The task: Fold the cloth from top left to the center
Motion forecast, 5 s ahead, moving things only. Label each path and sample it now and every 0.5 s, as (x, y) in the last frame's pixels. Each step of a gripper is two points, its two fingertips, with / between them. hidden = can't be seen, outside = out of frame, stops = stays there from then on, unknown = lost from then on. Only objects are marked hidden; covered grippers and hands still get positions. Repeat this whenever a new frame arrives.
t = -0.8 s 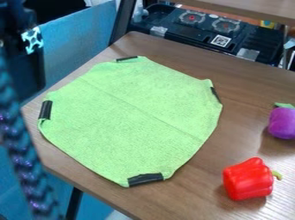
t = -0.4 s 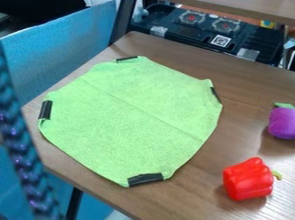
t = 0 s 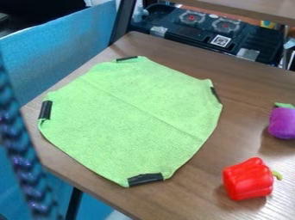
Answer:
green cloth: (130, 118) (130, 118) (130, 118) (130, 118) (130, 118) (130, 118) (130, 118) (130, 116) (129, 113) (129, 111) (130, 118)
black robot gripper: outside (57, 86)/(42, 67) (77, 73)/(62, 56) (103, 68)/(86, 52) (118, 59)/(101, 45) (130, 61)/(112, 48) (134, 66)/(117, 53) (134, 67)/(124, 60) (132, 65)/(126, 61) (130, 63)/(124, 59) (135, 86)/(125, 80)

